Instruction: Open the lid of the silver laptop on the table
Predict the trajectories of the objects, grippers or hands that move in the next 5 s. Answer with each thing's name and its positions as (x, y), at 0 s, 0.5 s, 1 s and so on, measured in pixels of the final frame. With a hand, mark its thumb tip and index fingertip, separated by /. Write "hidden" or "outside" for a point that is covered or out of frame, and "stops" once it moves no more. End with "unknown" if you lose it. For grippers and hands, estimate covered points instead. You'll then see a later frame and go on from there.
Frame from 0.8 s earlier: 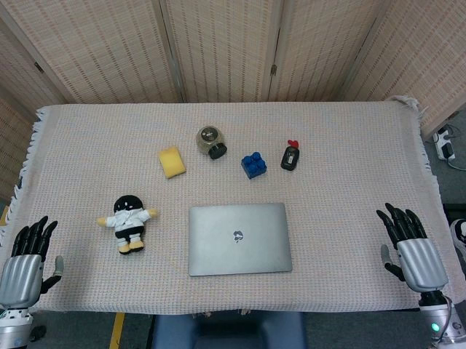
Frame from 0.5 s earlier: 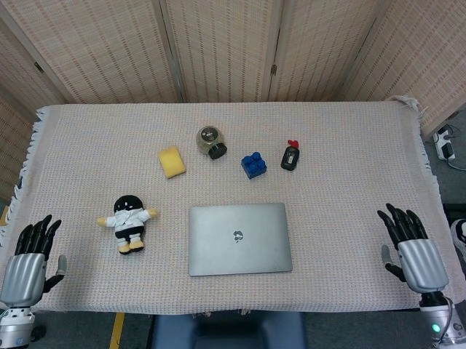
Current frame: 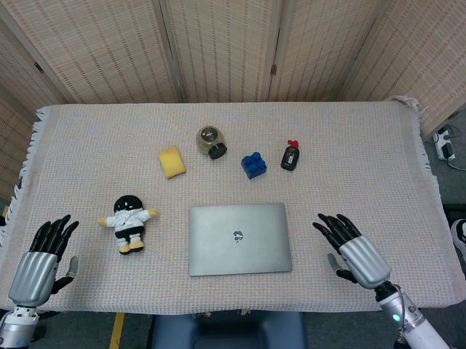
silver laptop: (240, 239) (240, 239) (240, 239) (240, 238) (239, 233) (237, 227) (235, 222) (234, 218) (234, 216) stops
left robot hand: (75, 257)/(78, 222) (82, 259)/(87, 223) (85, 259)/(91, 224) (87, 259)/(94, 225) (86, 259)/(93, 225) (100, 264)/(110, 232) (136, 275)/(153, 247) (171, 277)/(192, 252) (190, 269)/(210, 246) (195, 263)/(215, 242) (195, 262)/(216, 241)
right robot hand: (329, 254)/(313, 224) (265, 277)/(239, 248) (248, 276)/(221, 249) (235, 274)/(207, 248) (234, 268)/(206, 245) (229, 260)/(204, 242) (223, 252)/(201, 236) (221, 247)/(200, 228) (221, 245)/(201, 226) (223, 243)/(203, 225) (226, 238)/(208, 222)

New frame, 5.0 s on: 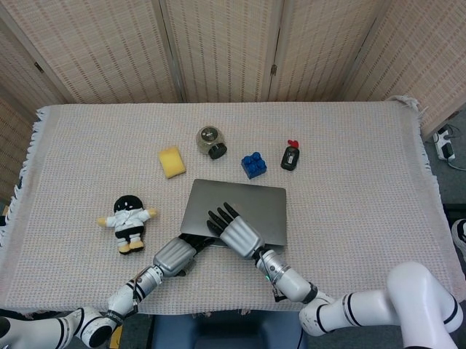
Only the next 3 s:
silver laptop: (236, 214) (241, 212) (245, 209) (245, 202) (244, 194) stops
left robot hand: (195, 262)/(216, 241) (194, 262)/(214, 241) (194, 262)/(214, 241) (195, 263)/(214, 242) (195, 263)/(214, 242) (184, 254)/(202, 230) (169, 242)/(185, 214)
right robot hand: (226, 238)/(208, 222) (240, 212)/(220, 192) (252, 188)/(233, 164) (263, 169)/(247, 140) (273, 153)/(259, 122) (282, 157)/(268, 126) (293, 168)/(277, 139)

